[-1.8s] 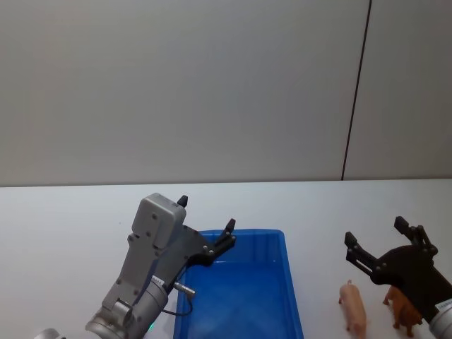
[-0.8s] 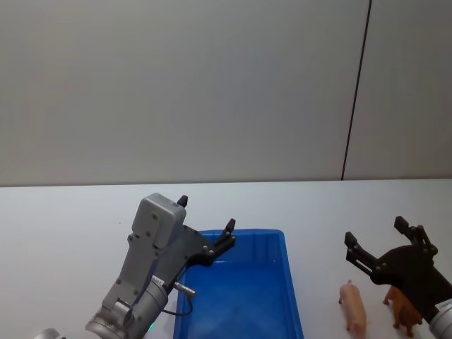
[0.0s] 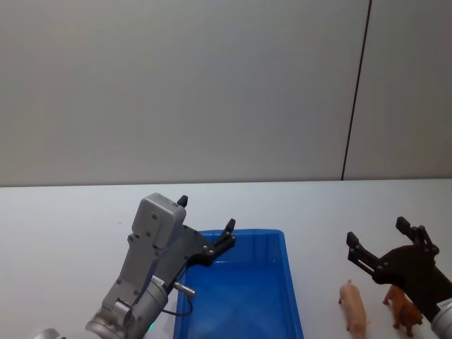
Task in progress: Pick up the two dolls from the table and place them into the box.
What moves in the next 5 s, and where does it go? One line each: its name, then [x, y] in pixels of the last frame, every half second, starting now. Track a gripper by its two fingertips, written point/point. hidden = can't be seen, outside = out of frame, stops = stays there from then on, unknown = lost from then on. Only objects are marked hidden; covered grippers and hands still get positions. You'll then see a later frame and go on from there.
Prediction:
brown toy lion: [404, 309] [404, 309] [404, 309] [404, 309] [404, 307] [405, 305] [386, 280] [358, 257] [308, 269] [252, 304] [235, 319]
robot's right gripper: [350, 238]/[397, 223] [358, 250]/[403, 236] [371, 275]/[416, 263] [381, 300]/[427, 288] [389, 313]/[427, 303] [395, 312]/[415, 307] [386, 287]/[406, 281] [351, 259]/[370, 250] [299, 252]/[315, 241] [260, 264]/[282, 247] [251, 269]/[286, 243]

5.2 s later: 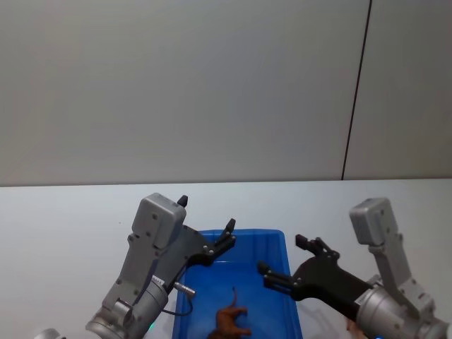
pink toy pig: [354, 310] [354, 310] [354, 310] [354, 310] [353, 309] [352, 308] [350, 303] [340, 281] [310, 259] [260, 273] [219, 295]
robot's right gripper: [260, 266]/[297, 241] [296, 266]/[337, 245] [331, 280]/[375, 264] [337, 296]/[382, 283] [333, 312]/[377, 300] [340, 317]/[367, 310] [347, 317]/[363, 314] [341, 296]/[358, 291] [308, 270]/[324, 263] [261, 261]/[280, 250] [245, 261]/[280, 242]

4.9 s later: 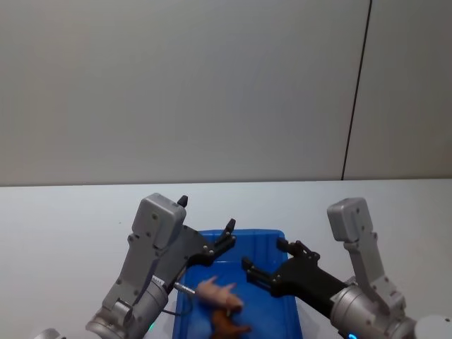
round blue toy: hidden hidden hidden hidden [131, 326] [131, 326] [131, 326] [131, 326] [130, 326] [129, 326] [128, 313]
robot's left gripper: [183, 197]/[229, 219] [183, 197]/[229, 219] [183, 197]/[229, 219] [181, 198]/[226, 221] [158, 217]/[203, 237] [124, 247]/[170, 262] [108, 271]/[155, 281] [104, 290]/[151, 300] [106, 306]/[142, 313] [117, 323]/[132, 326] [119, 311]/[130, 314]
robot's right gripper: [244, 262]/[276, 244] [265, 253]/[305, 236] [307, 253]/[351, 240] [325, 254]/[370, 242] [330, 255]/[375, 243] stops

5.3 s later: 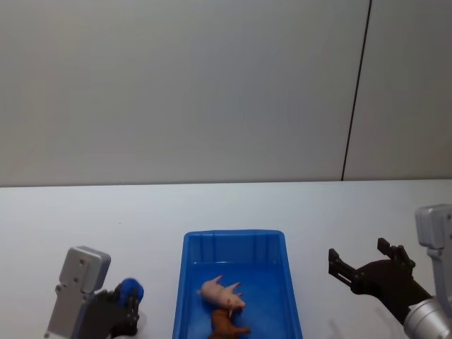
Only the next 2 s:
round blue toy: [129, 293] [148, 263] [182, 250] hidden hidden
robot's left gripper: [121, 288]/[130, 290] [140, 254]/[148, 257] [173, 241]/[182, 246] [206, 233]/[232, 254] [227, 230]/[262, 266]

